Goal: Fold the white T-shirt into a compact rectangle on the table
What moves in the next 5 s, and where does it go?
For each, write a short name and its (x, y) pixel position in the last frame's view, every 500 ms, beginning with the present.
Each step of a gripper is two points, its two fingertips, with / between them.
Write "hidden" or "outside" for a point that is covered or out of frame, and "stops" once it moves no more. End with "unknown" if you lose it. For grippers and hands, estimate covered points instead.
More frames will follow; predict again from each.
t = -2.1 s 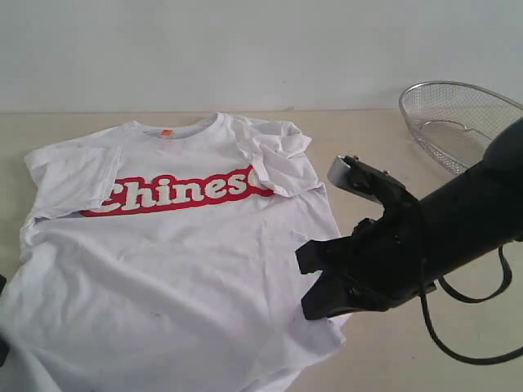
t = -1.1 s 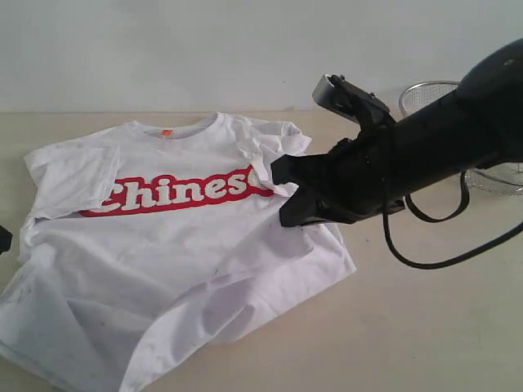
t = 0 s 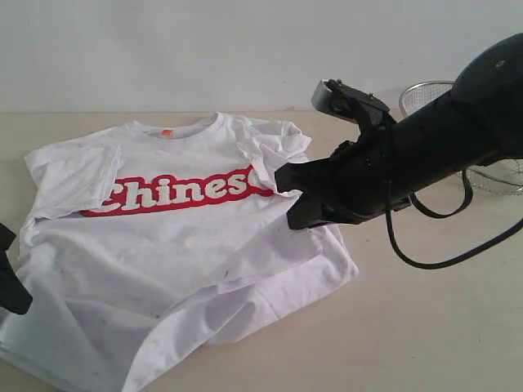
white T-shirt: (162, 244) (162, 244) (162, 244) (162, 244) (167, 239) (169, 229) (167, 211) (162, 205) (165, 193) (170, 184) (173, 182)
robot's left gripper: outside/(28, 307) outside/(15, 320) outside/(31, 331) outside/(29, 329) (21, 332)/(25, 331) (48, 240)/(51, 239) (41, 174)/(44, 173) (30, 147)/(33, 145) (15, 124)/(19, 123) (22, 116)/(25, 115) (20, 116)/(23, 115)
robot's right gripper: (331, 191)/(331, 191) (332, 191)/(332, 191) (332, 191)/(332, 191) (332, 190)/(332, 190) (332, 190)/(332, 190) (330, 160)/(330, 160) (333, 103)/(333, 103) (316, 88)/(316, 88) (307, 61)/(307, 61) (312, 53)/(312, 53) (313, 59)/(313, 59)

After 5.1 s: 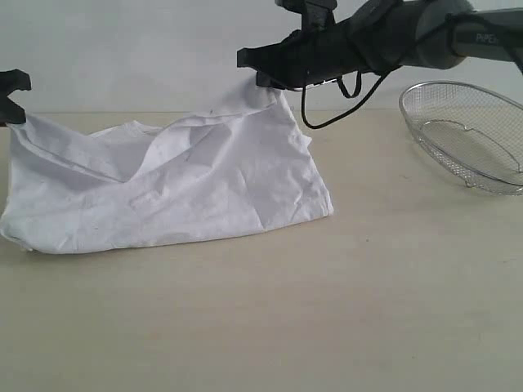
robot's left gripper: (21, 118)/(24, 117) (18, 122)/(27, 119) (22, 128)/(26, 127) (16, 143)/(20, 143) (15, 177)/(18, 176) outside/(15, 240) (12, 250)/(46, 222) outside/(28, 232) outside/(28, 236) (5, 254)/(35, 233) (4, 247)/(34, 226)
robot's right gripper: (312, 64)/(312, 64) (300, 69)/(323, 73) (291, 88)/(320, 92) (301, 132)/(321, 134) (315, 146)/(348, 147) (318, 150)/(343, 150) stops

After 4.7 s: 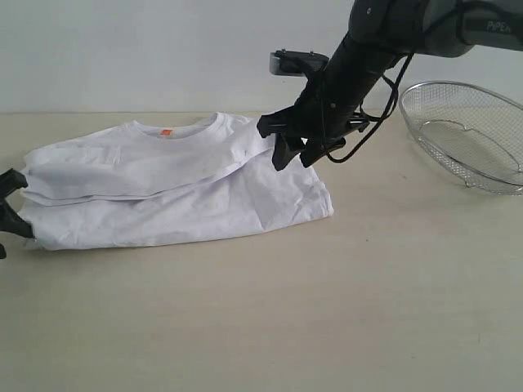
robot's left gripper: (4, 253)/(34, 232) (6, 249)/(36, 227) (18, 255)/(35, 243) (26, 250)/(29, 247) (28, 260)/(56, 235) (44, 256)/(53, 247) (45, 236)/(47, 234) (36, 234)/(39, 232) (10, 233)/(13, 231) (1, 246)/(5, 244) outside/(7, 248)

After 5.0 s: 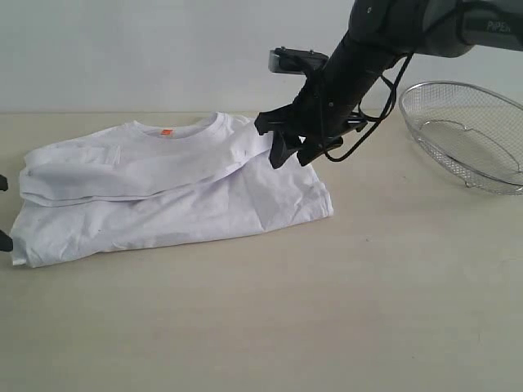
white T-shirt: (177, 185) (177, 185) (177, 185) (177, 185) (176, 186) (174, 187) (171, 189) (167, 192) stops
robot's left gripper: outside/(9, 247) (0, 277)/(31, 253) (8, 268)/(37, 244) (8, 265)/(36, 242) (18, 270)/(45, 246) (32, 262)/(35, 259) (24, 265)/(28, 262) (14, 265)/(18, 263) (11, 270)/(15, 267) stops
robot's right gripper: (315, 144)/(339, 145) (315, 144)/(339, 145) (315, 143)/(339, 144) (314, 143)/(338, 144) (314, 143)/(338, 144) (314, 143)/(338, 144) (313, 142)/(338, 143) (317, 143)/(335, 144) (323, 166)/(352, 167) (330, 187)/(358, 188) (360, 201)/(360, 201)

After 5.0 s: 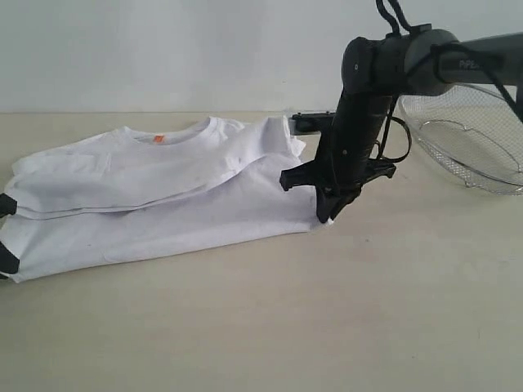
white T-shirt: (165, 194) (173, 207) (183, 218) (190, 247) (196, 283) (190, 290) (184, 296) stops
robot's left gripper: (10, 272)/(13, 270) (8, 282)/(12, 280) (4, 289)/(8, 287) outside outside outside outside outside outside outside outside
robot's right gripper: (360, 201)/(360, 201) (373, 222)/(373, 222) (388, 241)/(388, 241) (410, 270)/(410, 270) (446, 317)/(446, 317) (444, 315)/(449, 314) (426, 306)/(456, 304) (371, 287)/(371, 287) (371, 323)/(371, 323) stops

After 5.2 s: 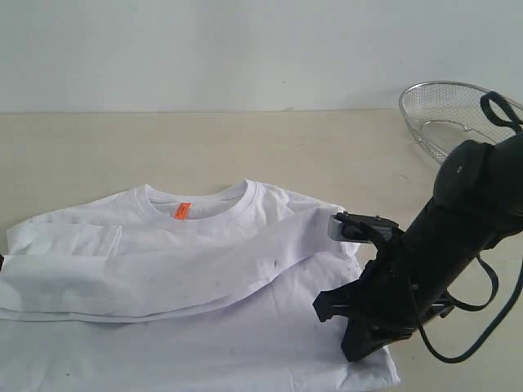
robot's left gripper: outside outside/(14, 287) (25, 290)/(29, 288) (37, 215)/(39, 213) (43, 218)/(46, 215) (42, 220)/(44, 218) (41, 221)/(44, 219) (38, 219)/(41, 216) (45, 196)/(47, 193) (42, 202)/(44, 200) (26, 219)/(58, 188)
robot's right gripper: (373, 322)/(373, 322) (373, 322)/(373, 322) (373, 322)/(373, 322) (373, 322)/(373, 322) (373, 322)/(373, 322) (361, 262)/(361, 262) (359, 241)/(359, 241) (351, 177)/(351, 177) (350, 154)/(350, 154) (328, 185)/(329, 185) (321, 189)/(321, 189)

